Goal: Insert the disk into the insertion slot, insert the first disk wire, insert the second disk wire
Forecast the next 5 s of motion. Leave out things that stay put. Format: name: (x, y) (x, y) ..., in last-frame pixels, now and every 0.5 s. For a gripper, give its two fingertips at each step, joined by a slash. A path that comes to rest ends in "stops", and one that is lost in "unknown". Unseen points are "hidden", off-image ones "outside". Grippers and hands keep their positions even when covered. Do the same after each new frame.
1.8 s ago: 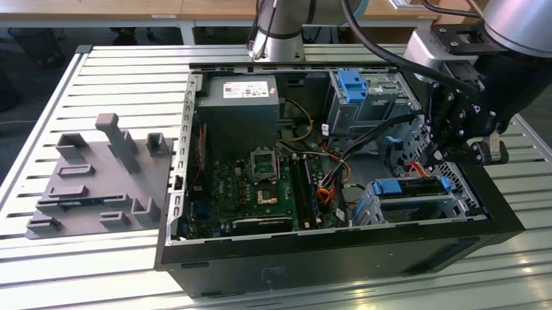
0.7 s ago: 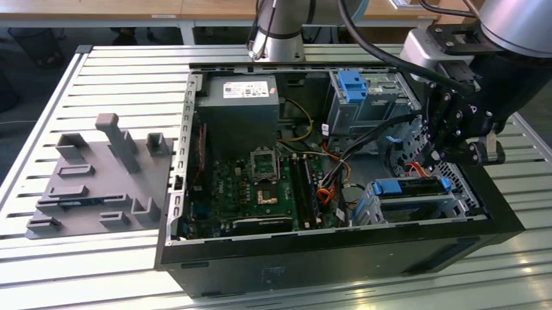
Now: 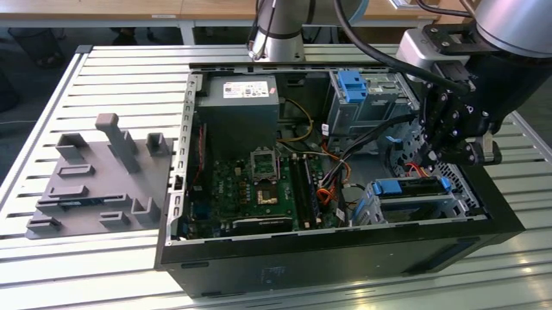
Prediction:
gripper: (423, 162)/(424, 162) (422, 162)/(422, 162) (420, 162)/(420, 163) (419, 162)/(419, 163) (417, 162)/(418, 163) (416, 162)/(416, 163) (414, 160)/(414, 161) (411, 157)/(412, 158) (407, 151)/(407, 152) (403, 147)/(403, 148) (400, 145)/(400, 146)

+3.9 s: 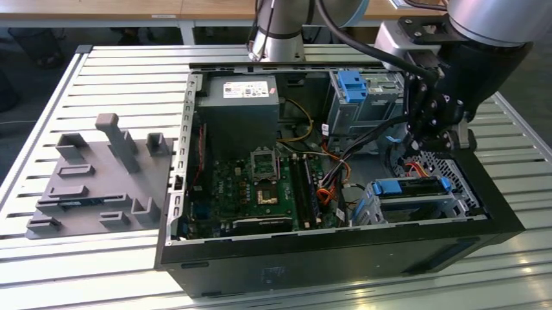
gripper: (408, 153)/(408, 153) (404, 148)/(404, 148) (402, 146)/(402, 147) (394, 139)/(398, 146) (392, 138)/(397, 149) (391, 142)/(396, 153) (392, 145)/(396, 154) (393, 149)/(395, 151) (394, 150)/(396, 153) (397, 156)/(398, 158) (397, 156)/(398, 158)

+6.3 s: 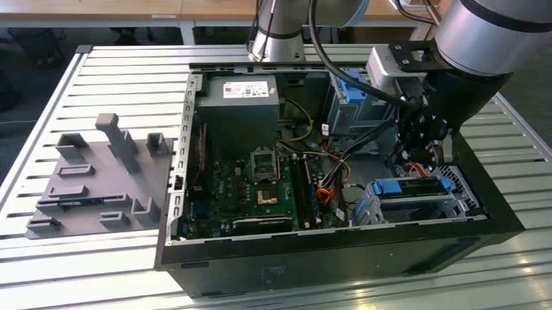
gripper: (398, 157)/(399, 160) (401, 164)/(402, 167) (403, 168)/(404, 171) (407, 171)/(409, 174) (409, 176)/(411, 179) stops

